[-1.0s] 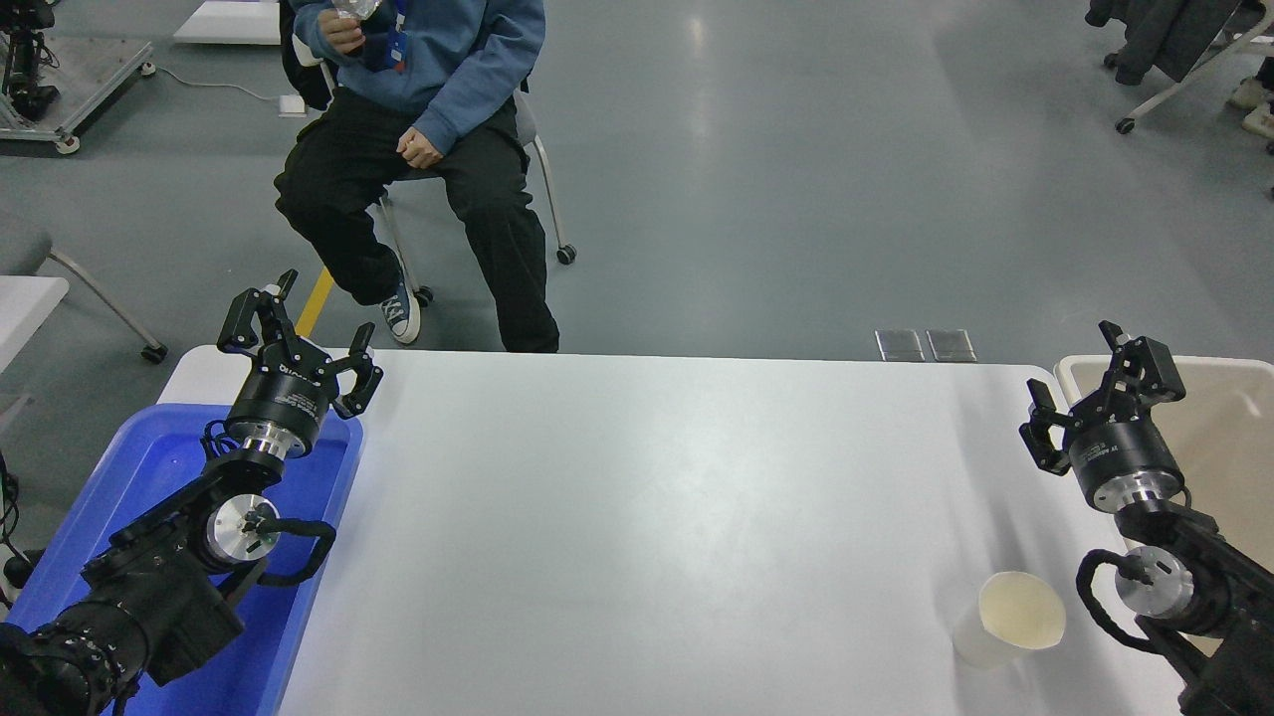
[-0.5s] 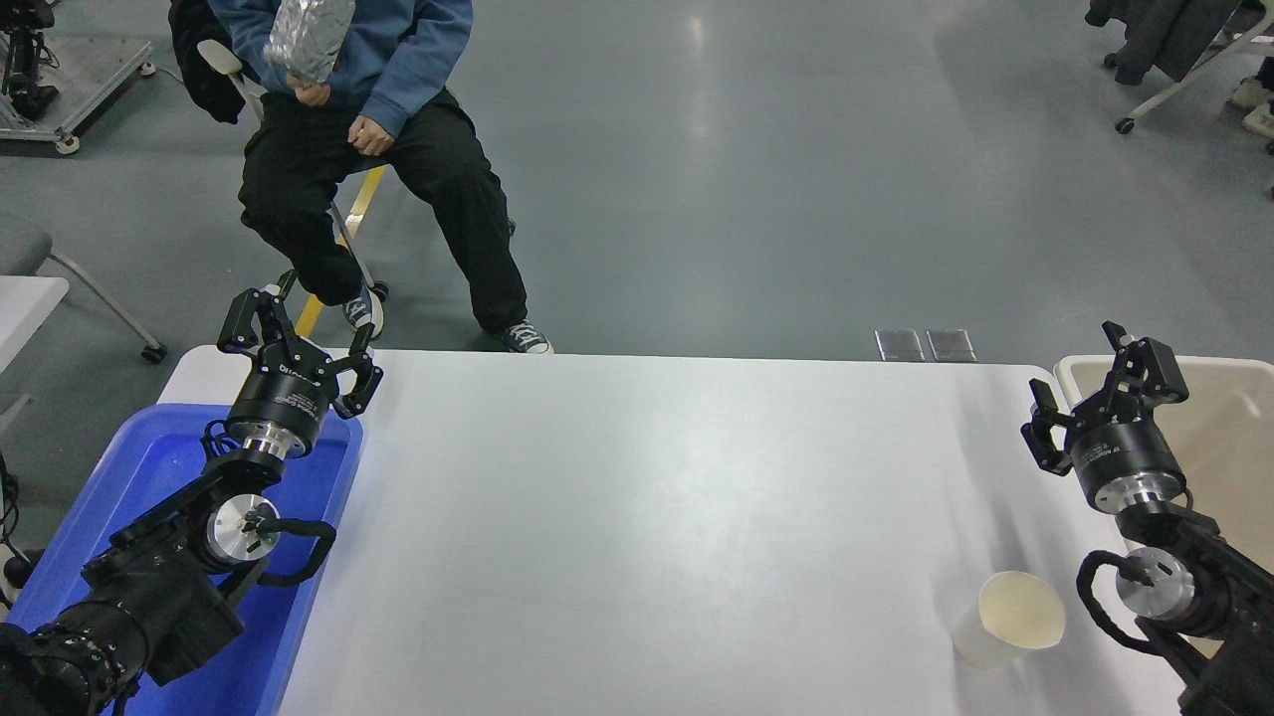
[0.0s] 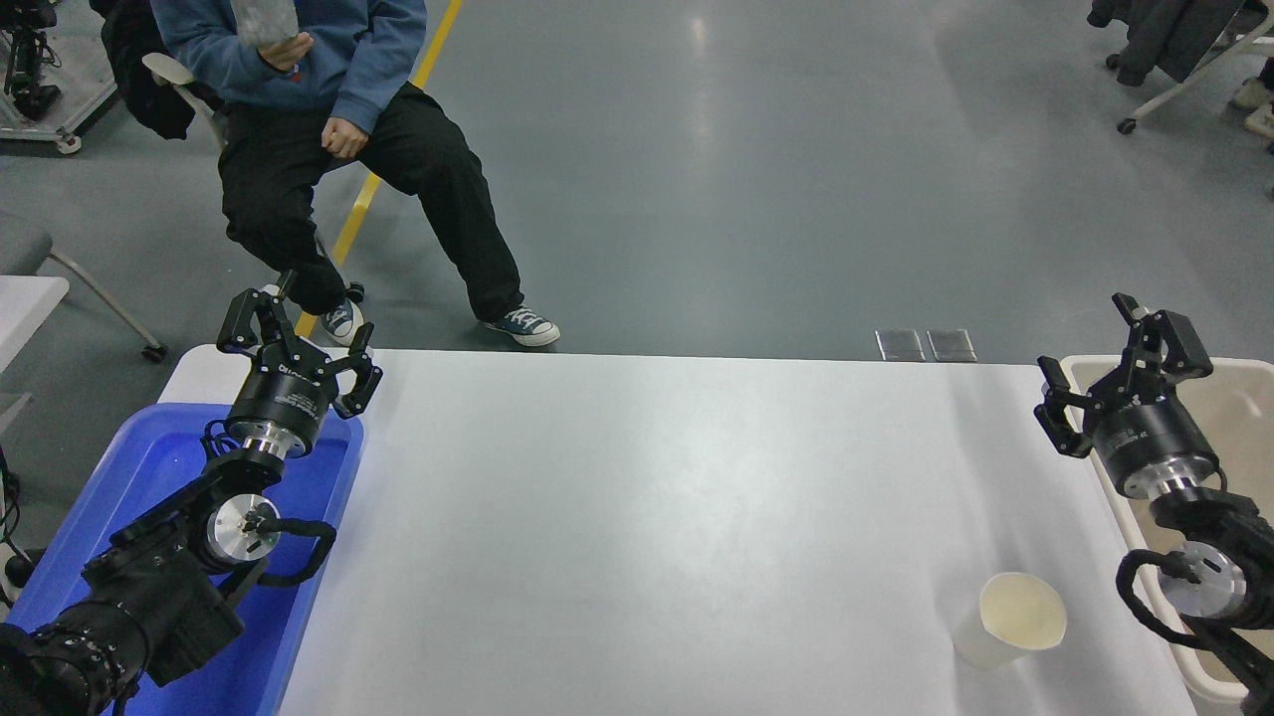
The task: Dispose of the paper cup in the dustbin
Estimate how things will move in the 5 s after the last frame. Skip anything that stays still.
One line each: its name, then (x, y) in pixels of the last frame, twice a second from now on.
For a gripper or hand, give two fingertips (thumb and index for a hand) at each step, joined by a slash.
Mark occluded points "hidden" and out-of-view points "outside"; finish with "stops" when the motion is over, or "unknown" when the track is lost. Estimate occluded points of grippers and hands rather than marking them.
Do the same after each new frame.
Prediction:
white paper cup: (1009, 619) (1009, 619) (1009, 619) (1009, 619) (1009, 619) (1009, 619) (1009, 619) (1005, 612) (1041, 581) (1108, 521) (1152, 449)
silver foil bag: (265, 14) (365, 214) (343, 209) (287, 178) (344, 105) (358, 200) (367, 214) (357, 209) (349, 213) (360, 218) (352, 229)
left hand: (291, 38)/(310, 40) (342, 175)/(336, 187) (327, 169)/(319, 181) (301, 139)/(289, 151) (321, 121)/(313, 135) (332, 166)/(324, 180) (342, 169)/(334, 183) (333, 167)/(325, 181) (329, 170)/(321, 184) (351, 169)/(343, 183) (342, 181)/(330, 193)
right hand: (326, 135)/(332, 151) (307, 100)/(315, 114) outside (350, 199)/(354, 215) (326, 187)/(332, 199) outside (321, 185)/(328, 197) outside outside (322, 183)/(330, 193) outside
robot's right gripper: (1123, 289)/(1052, 347) (1052, 310)/(1020, 378) (1007, 448)/(1044, 490) (1035, 571)/(1103, 571) (1038, 592)/(1107, 585) (1004, 594)/(1069, 587) (1022, 595)/(1029, 595) (1020, 599)/(1020, 599) (1049, 574)/(1049, 574) (1132, 499)/(1132, 499) (1167, 427)/(1167, 427)

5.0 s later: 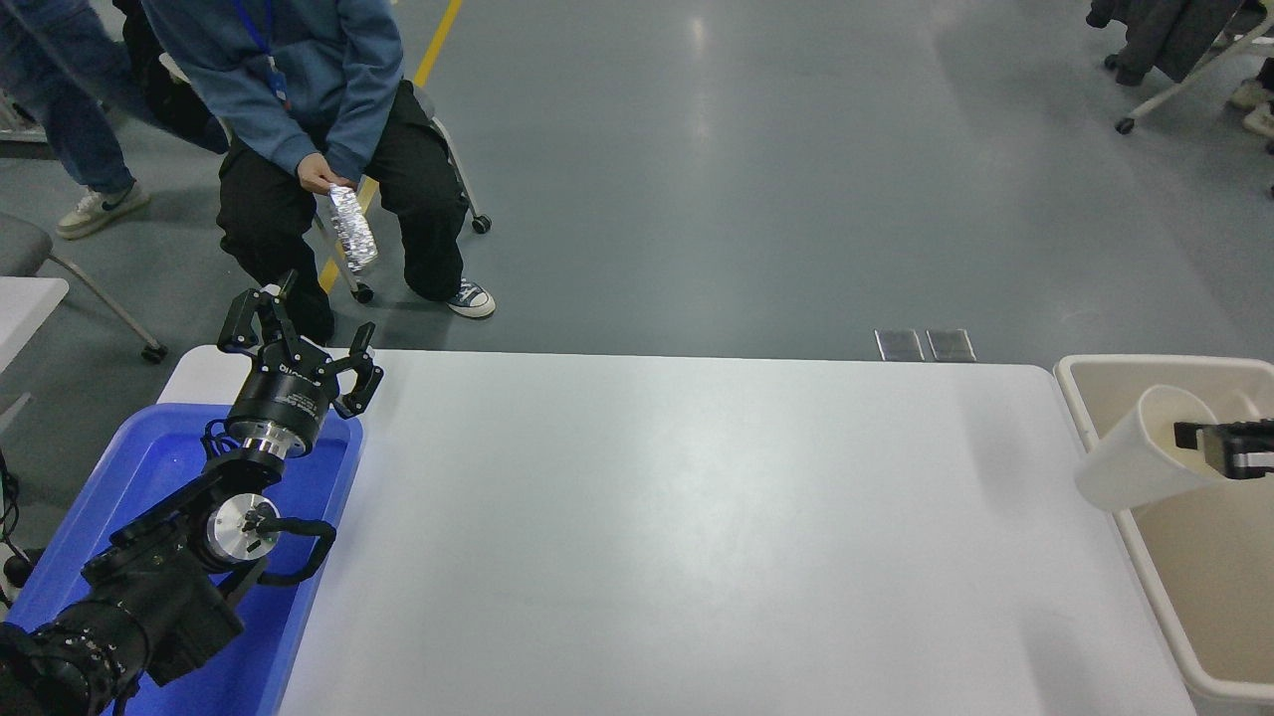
white paper cup: (1151, 450) (1196, 412) (1261, 400) (1269, 429) (1264, 466) (1267, 491) (1268, 503) (1268, 505) hidden hidden hidden
silver foil bag: (352, 229) (354, 231) (356, 231) (354, 230) (353, 229) (357, 230) (359, 222) (355, 208) (342, 208) (331, 202) (342, 207)
left hand: (342, 181)/(330, 193) (327, 183)/(319, 195) (338, 179)/(328, 193) (339, 179)/(328, 193) (341, 180)/(329, 193) (346, 183)/(334, 196) (340, 179)/(328, 193) (332, 171)/(320, 187) (327, 168)/(315, 184) (322, 160)/(310, 176) (329, 170)/(319, 185)
right hand: outside (309, 141)/(330, 181) outside outside outside (283, 143)/(279, 163) (315, 157)/(317, 174) (342, 172)/(352, 187) (343, 179)/(352, 197) (350, 183)/(352, 201) (356, 184)/(358, 202)
robot's right gripper: (1167, 428)/(1167, 428) (1222, 391)/(1222, 391) outside outside outside outside outside outside outside (1264, 413)/outside (1192, 318)/(1182, 389)

